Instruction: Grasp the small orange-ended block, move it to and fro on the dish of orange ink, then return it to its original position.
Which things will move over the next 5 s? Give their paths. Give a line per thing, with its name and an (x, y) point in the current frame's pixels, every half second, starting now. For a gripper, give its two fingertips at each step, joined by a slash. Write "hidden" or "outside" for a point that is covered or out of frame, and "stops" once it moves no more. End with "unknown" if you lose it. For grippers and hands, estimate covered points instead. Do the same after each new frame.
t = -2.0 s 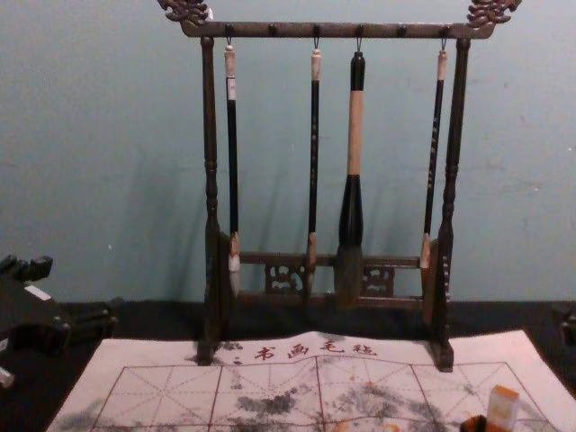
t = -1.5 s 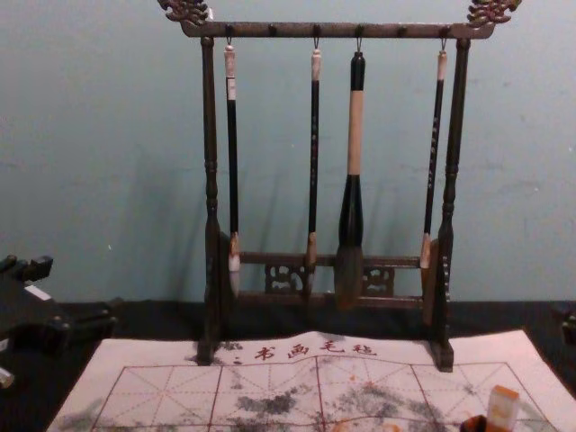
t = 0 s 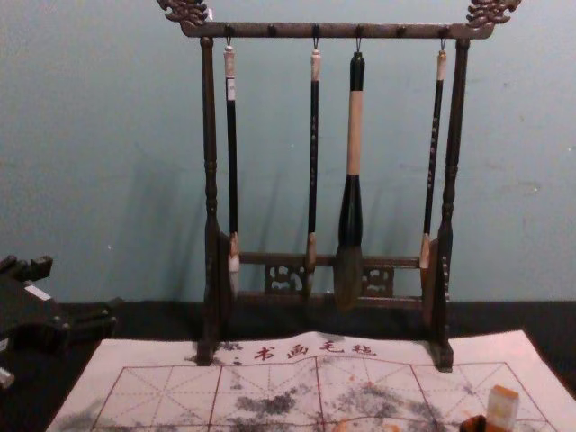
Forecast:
robot's right gripper: outside (569, 334)/outside (535, 390)/outside (507, 408)/(552, 368) (495, 413)/(540, 375) (493, 423)/(537, 384) (492, 422)/(536, 384) (496, 417)/(531, 386) (509, 407)/(523, 395) (517, 404)/(522, 400) (517, 404)/(522, 400)

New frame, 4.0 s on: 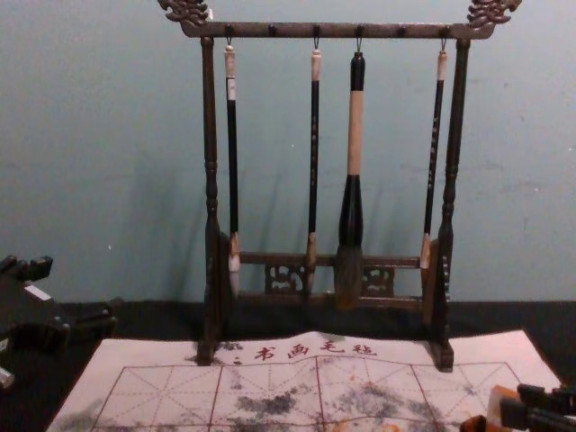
small orange-ended block: (500, 427) (500, 425) (500, 423) (500, 421) (508, 390) (502, 330) (436, 359) (387, 409) (364, 430) (341, 430) (327, 430)
robot's right gripper: (509, 407)/(523, 395) (517, 404)/(522, 400) (517, 404)/(522, 400) (516, 397)/(521, 393) (528, 357)/(533, 353) (521, 302)/(526, 298) (451, 331)/(455, 326) (401, 384)/(405, 378) (378, 413)/(382, 405) (352, 426)/(355, 418) (332, 424)/(335, 416)

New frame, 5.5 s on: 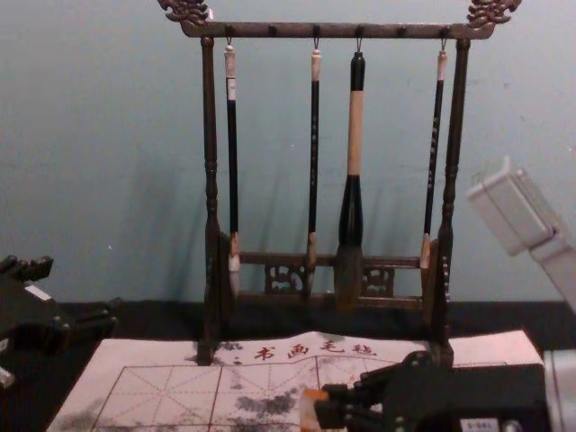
small orange-ended block: (312, 428) (339, 417) (363, 427) (349, 429) (334, 430) (339, 423) (359, 429) (356, 430) (335, 430) (333, 427) (348, 424)
robot's right gripper: (324, 409)/(327, 402) (351, 389)/(354, 383) (376, 405)/(379, 398) outside/(369, 427) (346, 426)/(349, 418) (350, 397)/(354, 391) (374, 409)/(377, 402) (368, 429)/(370, 421) outside/(345, 425) (336, 410)/(339, 403) (362, 402)/(365, 395)

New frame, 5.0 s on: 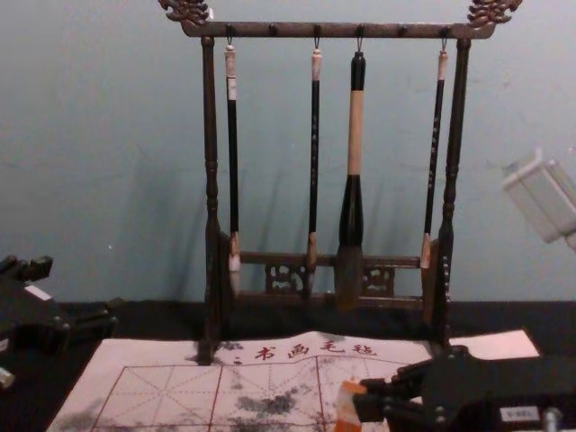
small orange-ended block: (348, 424) (364, 430) (362, 430) (342, 430) (346, 428) (364, 428) (368, 425) (373, 397) (409, 365) (470, 347) (499, 363)
robot's right gripper: (362, 402)/(365, 395) (381, 417)/(384, 410) (378, 430)/(380, 421) outside/(360, 425) (363, 411)/(366, 403) (386, 416)/(388, 409) (381, 424)/(383, 416) (381, 385)/(384, 378) (427, 341)/(430, 335) (491, 326)/(495, 321) (523, 344)/(527, 339)

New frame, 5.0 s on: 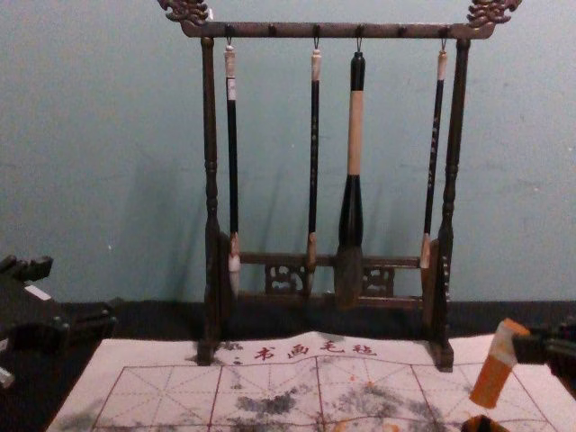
small orange-ended block: (499, 363) (509, 393) (509, 408) (505, 423) (499, 428) (498, 428) (498, 428) (500, 428) (505, 428) (509, 429) (510, 429)
robot's right gripper: (523, 344)/(527, 339) (535, 370)/(539, 364) (532, 384)/(536, 379) (526, 408)/(530, 402) (517, 411)/(521, 406) (516, 414)/(520, 408) (516, 412)/(520, 407) (506, 420)/(520, 399) outside/(527, 388) (490, 384)/(531, 338) (539, 298)/outside

